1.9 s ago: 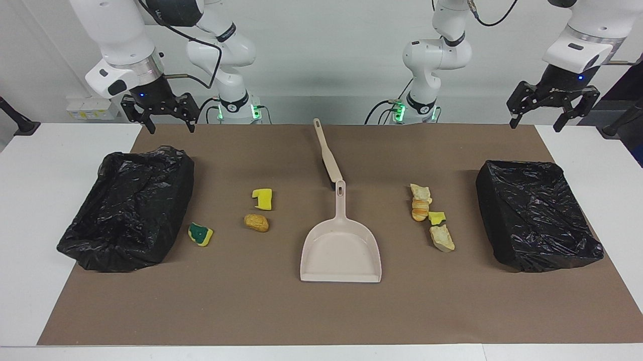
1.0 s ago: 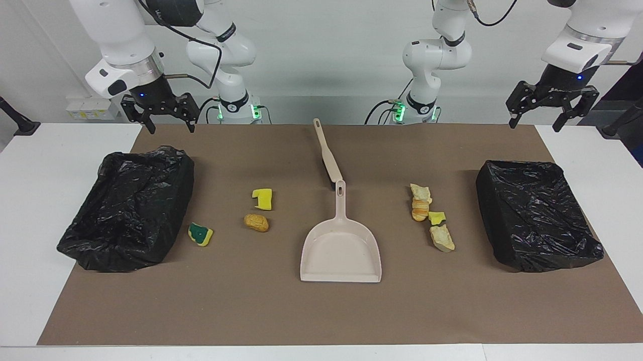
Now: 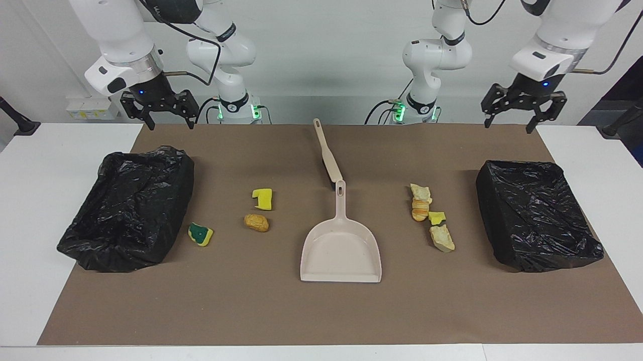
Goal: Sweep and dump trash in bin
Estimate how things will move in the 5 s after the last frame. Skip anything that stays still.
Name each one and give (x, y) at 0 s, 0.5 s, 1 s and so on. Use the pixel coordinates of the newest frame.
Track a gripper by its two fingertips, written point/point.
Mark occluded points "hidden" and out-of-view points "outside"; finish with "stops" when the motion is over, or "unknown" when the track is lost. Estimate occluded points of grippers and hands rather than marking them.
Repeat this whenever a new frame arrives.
beige dustpan: (341, 246) (341, 246) (341, 246) (341, 246) (341, 246) (341, 246) (339, 244) (335, 240) (321, 241) (306, 239) (299, 232)
robot's left gripper: (490, 126)/(528, 130) (408, 141)/(441, 146) (350, 158)/(380, 161) (312, 142)/(338, 141) (310, 137)/(333, 136) (313, 135)/(331, 134) (316, 136)/(329, 135) (316, 136)/(330, 135) (315, 135)/(329, 134) (315, 134)/(327, 133) (320, 137)/(326, 137)
robot's right gripper: (154, 128)/(191, 127) (160, 124)/(196, 123) (188, 149)/(223, 148) (234, 178)/(267, 181) (283, 189)/(315, 193) (318, 212)/(347, 215) (329, 212)/(351, 214) (333, 206)/(342, 207) (317, 205)/(327, 205) (291, 199)/(302, 197) (271, 200)/(280, 195)

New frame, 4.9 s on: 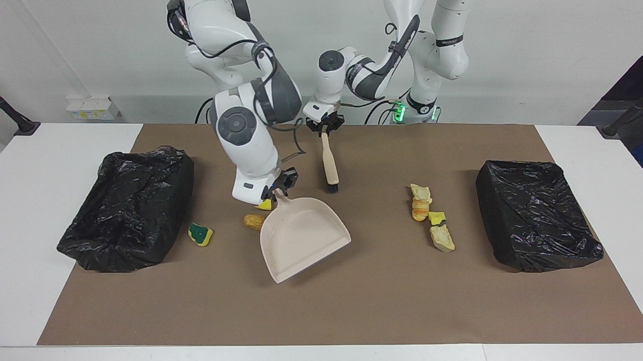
beige dustpan: (300, 234) (290, 224) (293, 211) (310, 208) (324, 207) stops
beige hand brush: (329, 159) (361, 172) (425, 195) (454, 209) (473, 221) (445, 218) (415, 212) (424, 199) (432, 183) (420, 183) (389, 193)
golden croissant piece: (420, 209) (420, 209) (420, 209) (420, 209) (420, 209) (411, 205) (395, 200) (389, 198) (390, 198) (388, 198) (362, 197)
small pale bread scrap: (420, 193) (420, 193) (420, 193) (420, 193) (420, 193) (419, 192) (419, 193) (419, 194) (419, 194) (412, 195) (381, 201)
small yellow-green sponge piece: (437, 218) (437, 218) hidden hidden (437, 218) (424, 216) (398, 211) (390, 209) (392, 210) (391, 210) (369, 213)
large pale bread chunk: (442, 238) (442, 238) (442, 238) (442, 238) (442, 238) (427, 235) (399, 230) (390, 228) stops
robot's left gripper: (319, 136)/(325, 136) (347, 147)/(353, 145) (406, 165)/(413, 163) (450, 183)/(458, 182) (457, 190)/(465, 189) (439, 187)/(447, 187) (397, 180)/(405, 180) (411, 168)/(418, 168) (413, 154)/(419, 151) (395, 158)/(401, 155) (370, 170)/(376, 168)
robot's right gripper: (274, 199)/(284, 194) (255, 202)/(262, 195) (258, 201)/(262, 192) (290, 202)/(292, 193) stops

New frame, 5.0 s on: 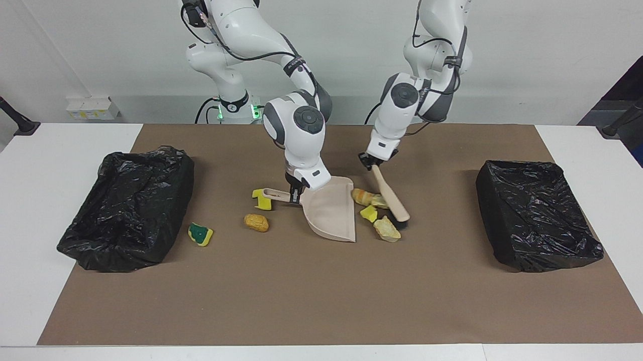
beige dustpan: (325, 207) (325, 207) (325, 207) (325, 207) (325, 207) (325, 207) (325, 207) (309, 210) (286, 213) (242, 218) (197, 215)
beige hand brush: (388, 194) (349, 189) (367, 198) (404, 211) (418, 220) (391, 210) (360, 194) (362, 192) (372, 190) (364, 177) (353, 163)
golden croissant piece: (362, 197) (323, 201) (316, 202) (316, 203) (316, 203) (316, 203) (317, 200) (303, 202) (281, 206) (239, 210) (195, 207)
small pale bread scrap: (380, 202) (336, 208) (332, 210) (333, 211) (333, 211) (332, 210) (325, 207) (310, 212) (288, 217) (244, 221) (197, 218)
small yellow-green sponge piece: (369, 214) (332, 222) (329, 227) (330, 228) (330, 228) (326, 226) (315, 219) (298, 223) (276, 229) (229, 235) (181, 232)
large pale bread chunk: (387, 230) (373, 230) (371, 230) (371, 231) (371, 231) (355, 226) (334, 218) (321, 220) (301, 224) (256, 229) (210, 226)
robot's left gripper: (370, 170)/(376, 168) (337, 161)/(343, 162) (357, 168)/(364, 169) (401, 175)/(409, 176) (425, 192)/(433, 194) (399, 181)/(406, 184) (366, 164)/(372, 167) (368, 161)/(375, 164) (379, 158)/(386, 160) (361, 149)/(368, 150) (345, 135)/(351, 135)
robot's right gripper: (294, 204)/(295, 196) (294, 204)/(295, 196) (294, 204)/(295, 196) (294, 204)/(295, 196) (294, 204)/(295, 196) (294, 204)/(295, 196) (293, 204)/(294, 196) (275, 208)/(276, 200) (252, 215)/(253, 206) (199, 220)/(202, 210) (155, 214)/(159, 204)

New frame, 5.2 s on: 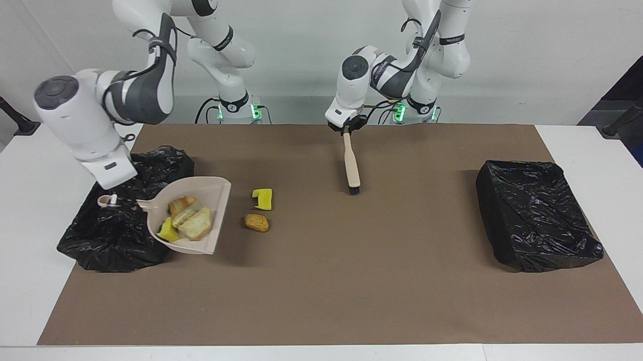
beige dustpan: (184, 213) (126, 190) (99, 174) (99, 171) (95, 162) (101, 157) (141, 164) (194, 180) (236, 197) (277, 211) (316, 224)
golden croissant piece: (182, 205) (126, 184) (108, 170) (137, 176) (151, 176) (149, 176) hidden hidden (149, 176) stops
small pale bread scrap: (184, 216) (126, 195) (111, 183) (141, 189) (153, 192) stops
small yellow-green sponge piece: (168, 231) (108, 207) (90, 193) (113, 196) (132, 205) (132, 221) (132, 228) stops
large pale bread chunk: (197, 224) (140, 202) (121, 194) (145, 205) (156, 210) stops
robot's left gripper: (340, 135)/(347, 134) (338, 129)/(344, 129) (337, 129)/(344, 129) (337, 129)/(344, 129) (337, 130)/(344, 129) (337, 130)/(345, 129) (338, 143)/(362, 143) (375, 158)/(404, 161) (440, 163)/(476, 165) (497, 140)/(537, 144) (502, 134)/(543, 139)
robot's right gripper: (137, 211)/(141, 201) (76, 187)/(81, 177) (37, 169)/(42, 159) (62, 161)/(67, 152) (40, 139)/(46, 130) (38, 129)/(45, 120) (95, 146)/(102, 138) (161, 153)/(170, 147) (210, 165)/(220, 161) (267, 175)/(277, 173) (307, 189)/(316, 189)

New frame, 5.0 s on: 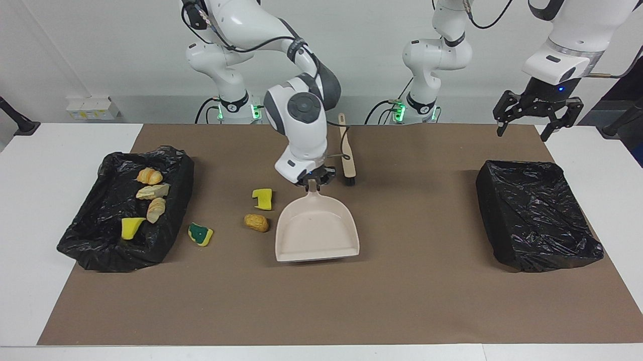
beige dustpan: (316, 225) (327, 235) stops
beige hand brush: (347, 152) (347, 152) (347, 152) (347, 152) (347, 152) (347, 152) (346, 152) (340, 152) (318, 151) (283, 160) (249, 178)
robot's left gripper: (502, 134)/(543, 138) (501, 133)/(542, 138) (500, 133)/(541, 137) (499, 131)/(539, 136) (496, 130)/(536, 135) (493, 129)/(533, 134) (491, 130)/(532, 135) (476, 142)/(517, 148) (453, 161)/(493, 168) (429, 173)/(467, 180) (355, 195)/(387, 201)
robot's right gripper: (307, 189)/(317, 189) (323, 204)/(332, 204) (316, 199)/(343, 199) (310, 163)/(340, 162) (328, 134)/(354, 134) (331, 134)/(354, 134) (338, 138)/(350, 138) (339, 136)/(345, 136) (317, 130)/(324, 132) (287, 135)/(294, 136) (251, 152)/(259, 153)

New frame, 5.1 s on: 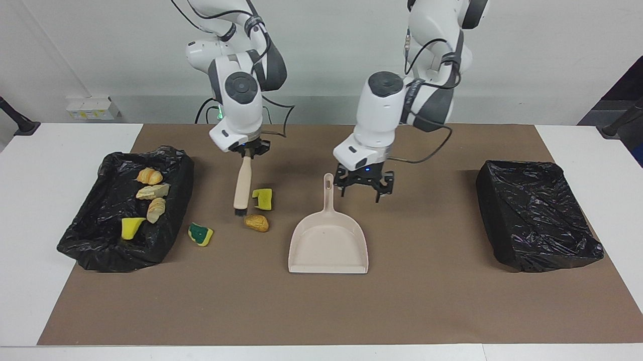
beige dustpan: (329, 238) (329, 238) (329, 238) (334, 239) (351, 236) (370, 236) (382, 232) (380, 226) (370, 216) (364, 206) (363, 202)
beige hand brush: (243, 182) (192, 201) (186, 207) (210, 213) (221, 214) (210, 219) (221, 218) (230, 218) (248, 215) (289, 212) (331, 205)
oval brown bread roll: (256, 223) (256, 223) (256, 223) (256, 223) (256, 223) (256, 223) (256, 223) (256, 223) (267, 219) (308, 214) (350, 208)
green-topped sponge piece: (200, 235) (200, 235) (203, 235) (222, 236) (249, 238) (249, 238) (249, 238) (250, 237) (266, 235) (308, 231) (346, 227)
robot's left gripper: (346, 195)/(378, 201) (317, 200)/(346, 204) (318, 207)/(339, 209) (330, 211)/(340, 211) (356, 199)/(366, 201) (388, 204)/(396, 209) (411, 210)/(416, 218) (414, 211)/(417, 220) (398, 204)/(400, 211) (390, 193)/(393, 201) (389, 187)/(392, 194)
robot's right gripper: (246, 156)/(253, 157) (193, 178)/(201, 178) (183, 184)/(191, 184) (215, 190)/(223, 189) (212, 187)/(220, 186) (200, 196)/(208, 195) (216, 196)/(224, 195) (226, 195)/(233, 194) (240, 193)/(247, 192) (281, 190)/(288, 189) (326, 184)/(332, 182)

